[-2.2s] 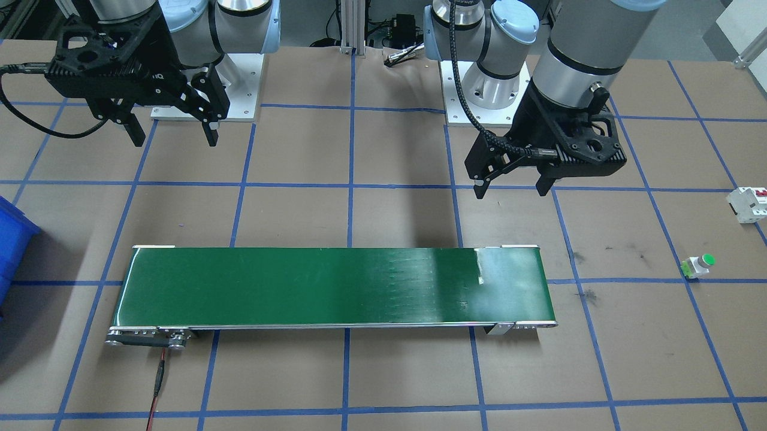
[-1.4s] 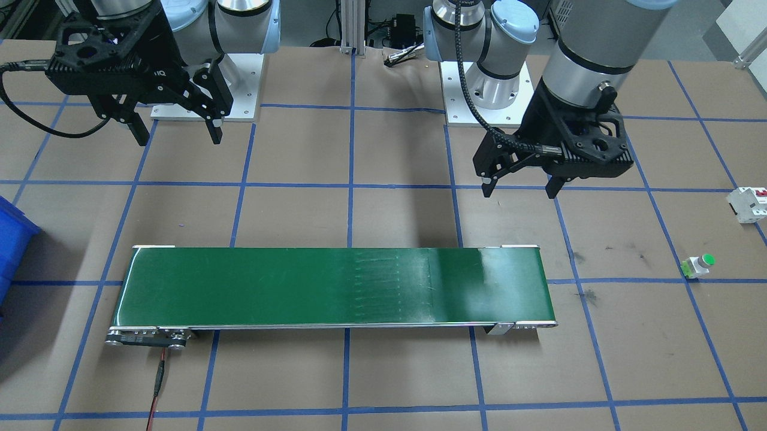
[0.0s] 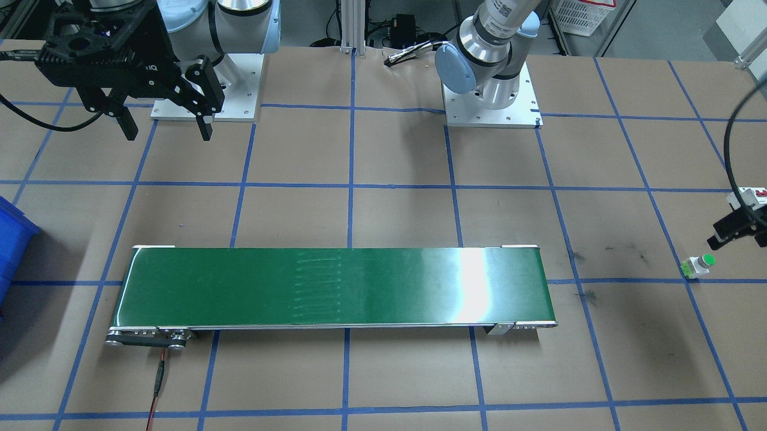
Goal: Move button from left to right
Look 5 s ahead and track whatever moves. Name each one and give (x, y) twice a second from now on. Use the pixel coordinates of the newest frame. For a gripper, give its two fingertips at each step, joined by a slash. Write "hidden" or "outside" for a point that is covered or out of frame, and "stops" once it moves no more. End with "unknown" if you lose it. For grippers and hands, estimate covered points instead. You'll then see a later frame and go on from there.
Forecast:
green push button with white body: (698, 265) (698, 265) (698, 265) (698, 265) (693, 267) (679, 273) (664, 279) (635, 282) (578, 281) (526, 280) (517, 280)
robot's left gripper: (759, 249)/(716, 252) (735, 274)/(697, 273) (724, 276)/(687, 275) (697, 273)/(681, 273) (698, 268)/(698, 268) (712, 261)/(712, 261) (694, 266)/(694, 266) (636, 284)/(636, 284) (561, 289)/(561, 289) (519, 283)/(519, 283) (513, 282)/(513, 282)

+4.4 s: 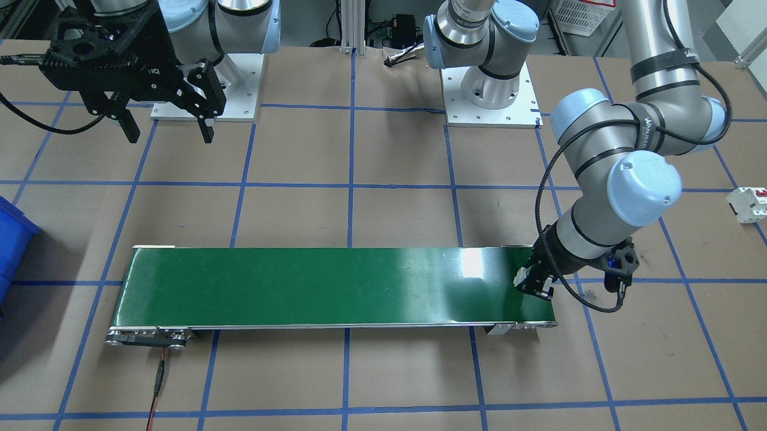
green push button with white body: (527, 280) (518, 280) (507, 280) (492, 280) (475, 280) (455, 280) (433, 280) (409, 279) (385, 279) (363, 279) (342, 279)
robot's left gripper: (521, 283)/(521, 283) (513, 283)/(513, 283) (520, 259)/(511, 300) (520, 257)/(511, 299) (540, 254)/(530, 298) (576, 237)/(556, 279) (596, 231)/(554, 255) (605, 217)/(549, 224) (616, 194)/(554, 197) (615, 159)/(552, 162) (606, 165)/(545, 167)
robot's right gripper: (208, 141)/(138, 140) (208, 141)/(138, 141) (208, 141)/(139, 140) (208, 141)/(139, 141) (210, 140)/(141, 140) (219, 147)/(152, 148) (227, 180)/(166, 175) (237, 217)/(178, 212) (247, 253)/(194, 247) (250, 264)/(204, 253) (253, 266)/(209, 252)

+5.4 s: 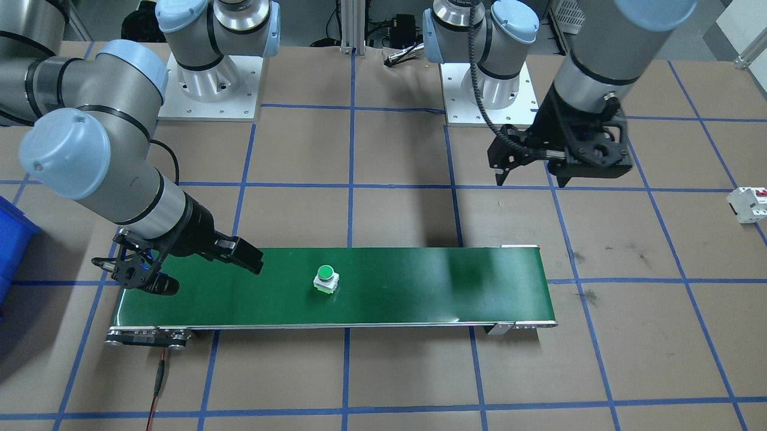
green push button with white body: (326, 279) (302, 279) (278, 279) (255, 279) (235, 280) (207, 280) (171, 280) hidden hidden hidden hidden
robot's left gripper: (558, 182)/(501, 181) (546, 177)/(488, 173) stops
robot's right gripper: (259, 270)/(216, 257) (262, 281)/(220, 268) (266, 287)/(225, 274) (267, 289)/(226, 276) (253, 289)/(224, 280) (223, 279)/(223, 279) (190, 279)/(190, 279) (100, 272)/(100, 272) outside outside outside

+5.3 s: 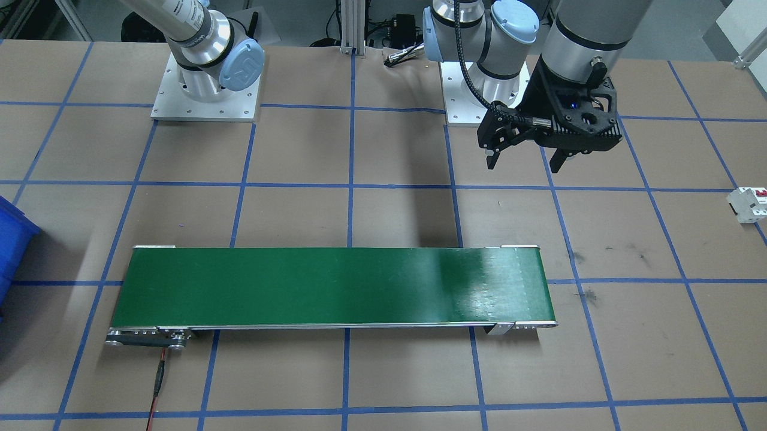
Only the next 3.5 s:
robot's right gripper: outside outside outside outside outside outside (74, 156)/(8, 153) (169, 143)/(103, 139)

